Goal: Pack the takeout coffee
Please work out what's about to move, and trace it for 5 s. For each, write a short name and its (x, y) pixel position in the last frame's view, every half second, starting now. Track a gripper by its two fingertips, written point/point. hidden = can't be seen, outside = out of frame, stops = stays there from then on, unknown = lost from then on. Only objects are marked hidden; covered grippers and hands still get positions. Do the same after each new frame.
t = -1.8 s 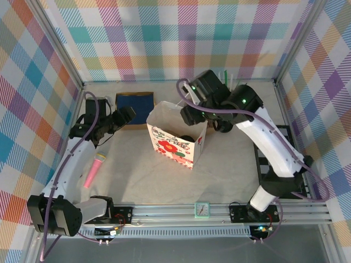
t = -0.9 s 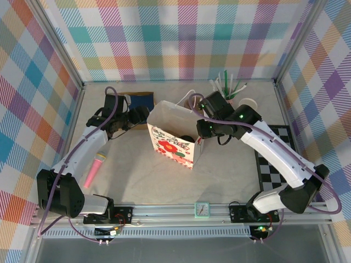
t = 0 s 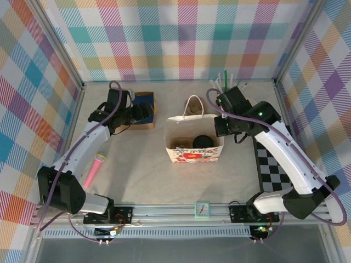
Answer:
robot's left gripper: (138, 116)/(150, 110) (140, 112)/(152, 108) (144, 108)/(154, 106) (147, 107)/(154, 106) (148, 109)/(154, 108) (150, 109)/(153, 108) (151, 108)/(151, 108) (150, 102)/(151, 102) (156, 102)/(157, 102) (143, 102)/(144, 101) (124, 107)/(134, 102)
robot's right gripper: (220, 126)/(221, 126) (217, 124)/(228, 122) (250, 114)/(265, 115) (246, 123)/(257, 124) (245, 124)/(255, 126) (245, 124)/(254, 125) (245, 124)/(254, 125) (244, 124)/(252, 125) (244, 124)/(252, 125) (243, 125)/(250, 126) (241, 125)/(248, 126)

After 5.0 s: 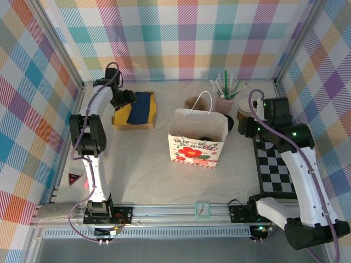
dark blue napkin: (140, 108) (140, 108) (140, 108) (140, 108) (140, 109) (141, 108) (141, 104) (143, 92) (148, 76) (171, 69) (184, 85)
robot's left gripper: (124, 107)/(134, 102) (139, 97)/(151, 96) (140, 107)/(152, 108) (141, 110)/(151, 111) (143, 110)/(148, 111) (144, 109)/(147, 109) (144, 102)/(144, 102) (143, 89)/(144, 89) (148, 72)/(148, 72) (168, 68)/(169, 68) (181, 87)/(181, 87)

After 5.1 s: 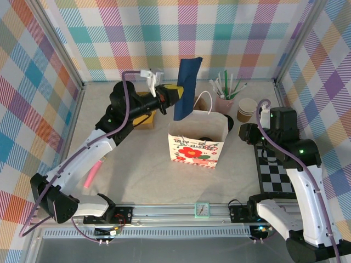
dark blue napkin: (186, 88) (187, 100) (186, 108) (184, 108) (182, 108) (181, 108) (179, 108) (178, 108) (179, 110) (180, 112) (185, 126)
robot's left gripper: (182, 88)/(183, 89) (184, 101)/(184, 101) (182, 109)/(182, 109) (181, 113)/(181, 113) (178, 113)/(178, 114) (178, 108)/(178, 108) (176, 108)/(177, 109) (173, 111)/(174, 112) (173, 111)/(176, 116) (171, 111)/(177, 118) (169, 109)/(176, 117)
robot's right gripper: (241, 129)/(248, 130) (241, 129)/(247, 130) (240, 129)/(246, 130) (238, 127)/(244, 129) (235, 126)/(241, 128) (234, 125)/(240, 126) (234, 126)/(240, 128) stops

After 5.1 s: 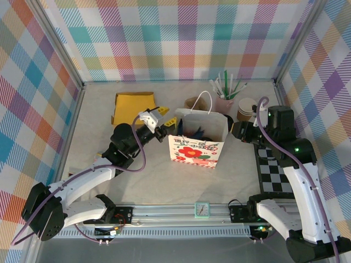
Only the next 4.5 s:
dark blue napkin: (190, 138) (199, 139) (199, 139) (199, 139) (199, 139) (199, 139) (199, 137) (198, 131) stops
robot's left gripper: (169, 110)/(176, 117) (159, 107)/(169, 115) (126, 116)/(147, 119) (111, 135)/(133, 135) (103, 142)/(124, 139) (101, 140)/(121, 135) (103, 135)/(123, 131) (112, 133)/(131, 132) (109, 128)/(127, 126) (109, 129)/(128, 127)
robot's right gripper: (233, 127)/(239, 128) (229, 126)/(244, 129) (234, 134)/(254, 135) (237, 147)/(257, 149) (239, 143)/(259, 145) (237, 138)/(258, 139) (234, 133)/(254, 133) (231, 127)/(250, 127) (235, 124)/(253, 126) (235, 125)/(253, 126)

